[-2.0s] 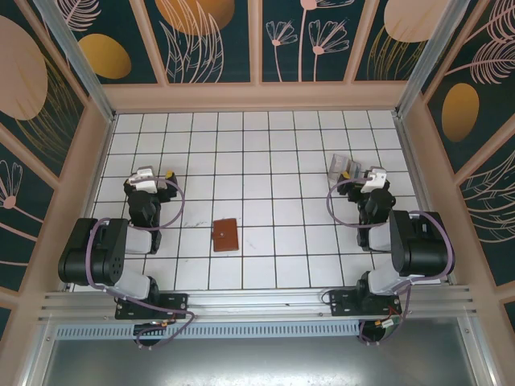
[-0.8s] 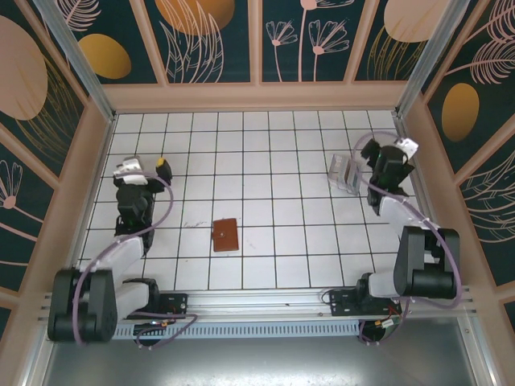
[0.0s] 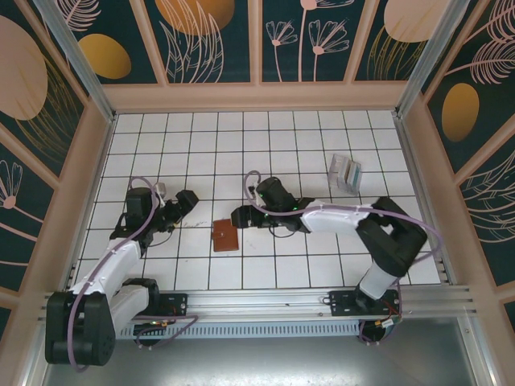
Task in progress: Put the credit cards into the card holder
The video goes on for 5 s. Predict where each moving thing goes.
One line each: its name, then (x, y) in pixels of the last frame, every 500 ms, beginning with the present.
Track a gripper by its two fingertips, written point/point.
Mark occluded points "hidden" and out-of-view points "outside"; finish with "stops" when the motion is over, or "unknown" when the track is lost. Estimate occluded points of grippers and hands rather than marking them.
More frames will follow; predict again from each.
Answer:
brown leather card holder: (225, 235) (225, 235) (220, 238) (227, 229) (233, 220) (240, 211) (239, 210) (241, 211) (244, 211) stops
robot's left gripper: (184, 214)/(197, 198) (194, 223)/(207, 209) (197, 219)/(209, 207) (200, 214)/(210, 205) (198, 215)/(209, 205) (198, 215)/(211, 203) (211, 201)/(224, 194) (229, 208)/(237, 202) (235, 219)/(241, 213) (226, 212)/(238, 206) (231, 209)/(237, 206)
robot's right gripper: (234, 219)/(252, 218) (228, 227)/(238, 228) (237, 225)/(237, 225) (230, 236)/(244, 225) (208, 256)/(226, 233) (270, 217)/(296, 207) (262, 208)/(282, 209) (249, 209)/(262, 215) (251, 200)/(258, 205) (251, 197)/(256, 200) (248, 198)/(252, 201)

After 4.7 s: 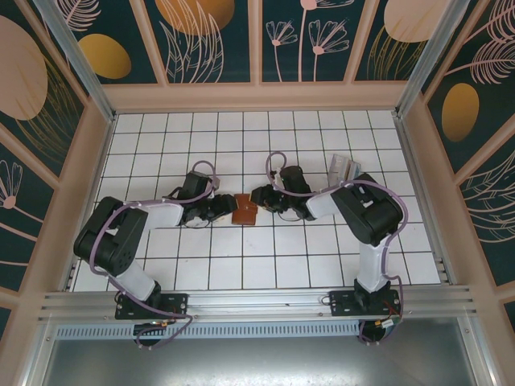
brown leather card holder: (245, 209) (246, 207) (248, 206) (249, 205) (249, 205) (250, 206) stops
robot's left gripper: (227, 211)/(237, 207) (232, 209)/(239, 205) (237, 204)/(238, 204) (240, 202)/(240, 202) (240, 201)/(241, 201) (241, 202)/(241, 202) (240, 202)/(241, 201) (239, 204)/(239, 203) (238, 208)/(247, 201) (235, 203)/(243, 195) (238, 199)/(245, 192)
robot's right gripper: (250, 198)/(255, 201) (246, 198)/(251, 201) (246, 196)/(254, 199) (249, 201)/(259, 200) (245, 200)/(259, 199) (249, 201)/(259, 200) (252, 201)/(260, 200) (268, 200)/(268, 200) (268, 193)/(269, 193) (263, 192)/(263, 192) (262, 195)/(262, 195)

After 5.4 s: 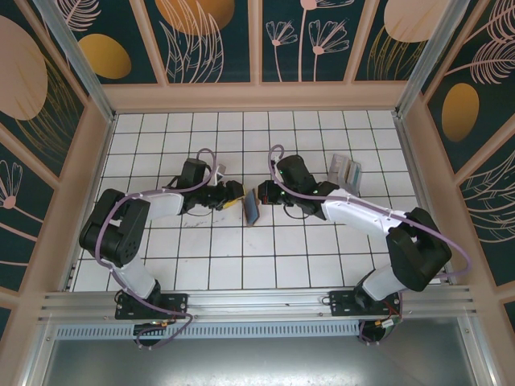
robot's left gripper: (237, 200)/(246, 194) (235, 203)/(240, 200) (235, 203)/(237, 202) (236, 203)/(237, 202) (236, 203)/(237, 202) (236, 203)/(238, 202) (225, 199)/(233, 194) (226, 199)/(234, 193) (226, 204)/(228, 202) stops
robot's right gripper: (259, 192)/(260, 192) (261, 192)/(261, 192) (272, 193)/(281, 194) (245, 201)/(249, 201) (234, 207)/(237, 207) (246, 211)/(252, 211) (248, 213)/(260, 213) (244, 211)/(258, 210) (241, 215)/(254, 213) stops

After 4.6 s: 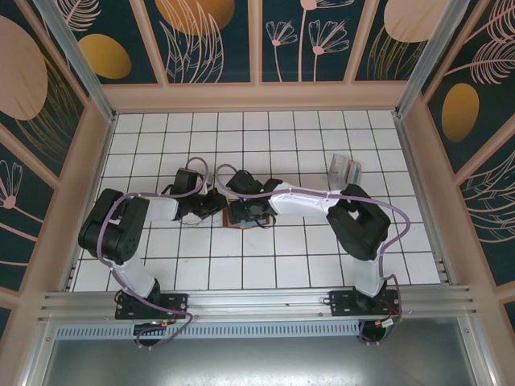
robot's right gripper: (235, 217)/(252, 213) (240, 218)/(256, 215) (245, 220)/(258, 217) (247, 223)/(259, 220) (244, 227)/(257, 222) (250, 225)/(267, 220) (307, 169)/(328, 174) (345, 170)/(367, 178) (338, 164)/(360, 171) (342, 167)/(364, 173) (348, 168)/(359, 171)

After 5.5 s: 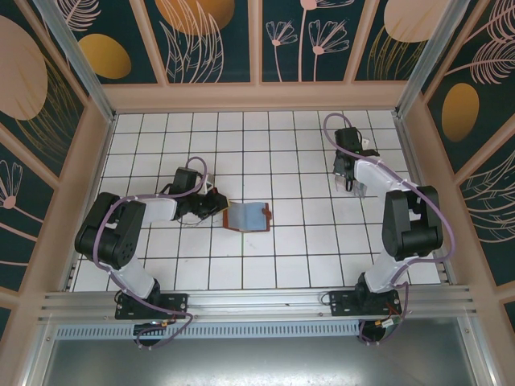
gold credit card: hidden hidden hidden (247, 203) (250, 213) (253, 223) (251, 224) (247, 223) (245, 221) (245, 219) (240, 218)
robot's left gripper: (229, 205)/(229, 205) (228, 206)/(229, 205) (229, 206)/(229, 205) (228, 209)/(229, 208) (227, 212)/(229, 211) (225, 211)/(229, 209) (219, 211)/(223, 209) stops
robot's right gripper: (351, 168)/(353, 168) (351, 164)/(351, 164) (280, 169)/(281, 169) (251, 217)/(251, 217) (256, 220)/(256, 220) (256, 220)/(256, 220) (255, 222)/(255, 222) (251, 220)/(251, 220) (250, 218)/(251, 218) stops

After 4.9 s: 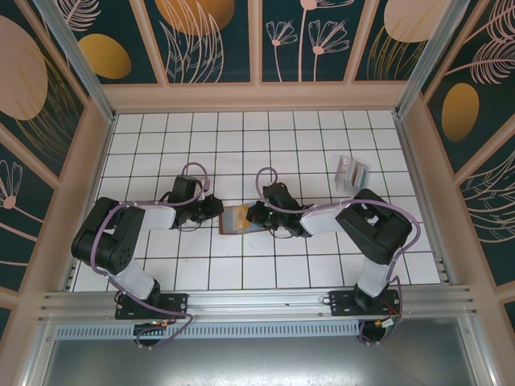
brown leather card holder: (243, 219) (243, 219) (244, 219) (244, 219) (244, 218) (243, 218) (240, 218) (237, 218) (235, 219) stops
gold credit card: (241, 218) (234, 218) (234, 219) (234, 219) (234, 218) (234, 218) (231, 218) (228, 218) (226, 219) stops
robot's left gripper: (221, 209)/(223, 208) (221, 209)/(224, 208) (221, 209)/(225, 207) (222, 209)/(225, 207) (222, 209)/(226, 207) (222, 209)/(224, 207) (222, 208)/(227, 206) (222, 208)/(228, 205) (225, 206)/(230, 202) (220, 206)/(228, 200) (202, 213)/(210, 207)
robot's right gripper: (248, 216)/(248, 216) (240, 216)/(240, 216) (242, 215)/(247, 216) (237, 215)/(245, 216) (233, 216)/(243, 217) (234, 214)/(245, 215) (232, 217)/(243, 218) (225, 218)/(236, 218) (222, 218)/(231, 218) (222, 216)/(233, 216) (225, 219)/(236, 219)

